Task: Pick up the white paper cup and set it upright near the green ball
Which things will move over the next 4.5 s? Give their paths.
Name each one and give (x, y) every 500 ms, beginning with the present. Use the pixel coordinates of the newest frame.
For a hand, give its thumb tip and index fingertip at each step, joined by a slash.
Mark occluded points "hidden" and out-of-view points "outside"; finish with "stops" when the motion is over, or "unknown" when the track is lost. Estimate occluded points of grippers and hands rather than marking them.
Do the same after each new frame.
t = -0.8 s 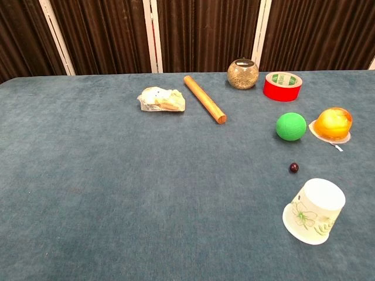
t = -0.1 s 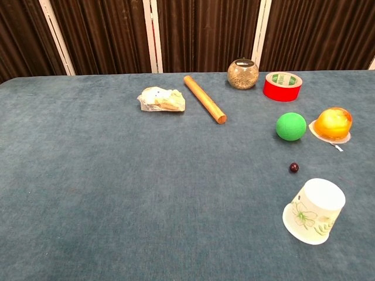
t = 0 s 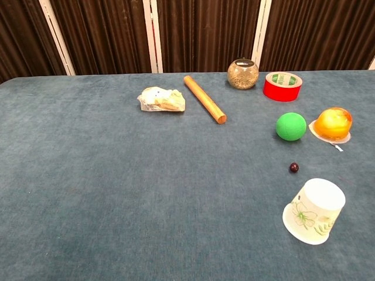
white paper cup with flower print: (313, 211) (313, 211) (313, 211) (320, 216) (324, 210) (313, 184) (299, 162) (299, 156) (302, 152) (300, 151)
black and white five-fingered robot hand: outside (374, 222)/(326, 159) (371, 231)/(312, 168) (353, 232)/(304, 190) (339, 218)/(307, 194) (323, 190)/(299, 171) (307, 167)/(288, 150) (306, 161)/(289, 145) (330, 167)/(296, 127) outside

